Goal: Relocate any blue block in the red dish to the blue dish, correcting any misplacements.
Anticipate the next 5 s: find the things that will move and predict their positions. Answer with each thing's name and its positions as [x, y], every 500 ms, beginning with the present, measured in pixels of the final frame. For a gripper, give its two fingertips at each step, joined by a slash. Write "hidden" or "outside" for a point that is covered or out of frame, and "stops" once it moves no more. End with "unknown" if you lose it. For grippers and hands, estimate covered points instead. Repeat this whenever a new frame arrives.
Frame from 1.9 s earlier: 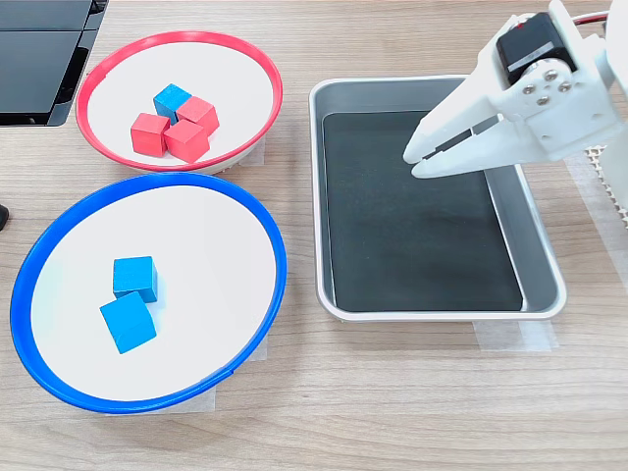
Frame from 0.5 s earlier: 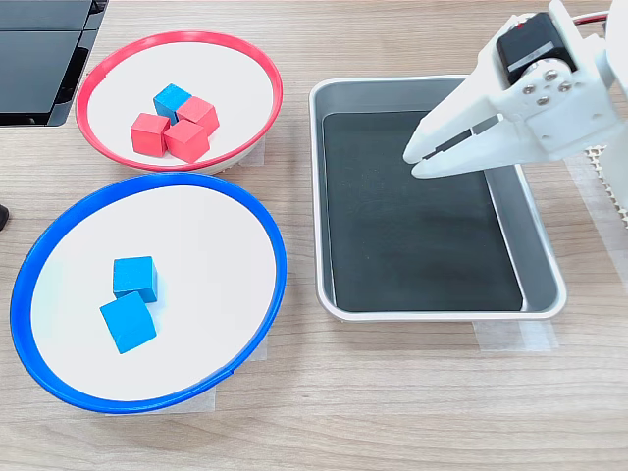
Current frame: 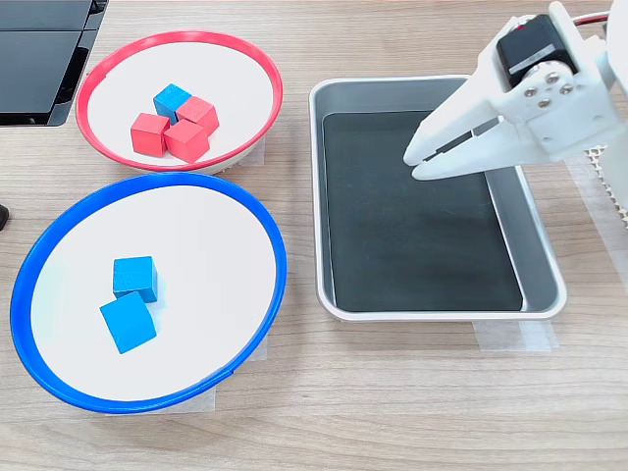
blue block: [173, 104] [173, 104] [173, 104] [173, 104] [173, 104] [173, 104] [174, 104] [175, 104] [177, 105] [182, 104] [192, 102]
white robot gripper: [406, 162]/[414, 176] [401, 135]/[409, 150] [351, 45]/[361, 61] [238, 25]/[254, 31] [174, 23]/[194, 22] [157, 60]/[188, 50] [161, 95]/[198, 80] [166, 110]/[203, 93] [160, 113]/[201, 94] [166, 113]/[201, 94] [173, 108]/[211, 91]

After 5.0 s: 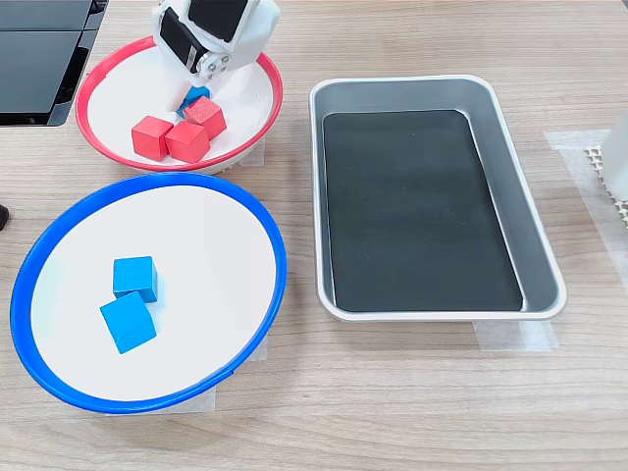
blue block: [192, 102] [147, 40] [234, 155] [204, 185] [197, 236] [193, 269] [193, 277] [188, 274] stops
white robot gripper: [173, 108]/[211, 91] [117, 41]/[173, 45] [199, 161]/[259, 165] [173, 186]/[231, 197] [165, 238]/[222, 246] [161, 272]/[218, 277] [160, 273]/[218, 277] [143, 232]/[214, 237] [172, 201]/[241, 207] [268, 183]/[314, 191] [363, 166]/[387, 176]

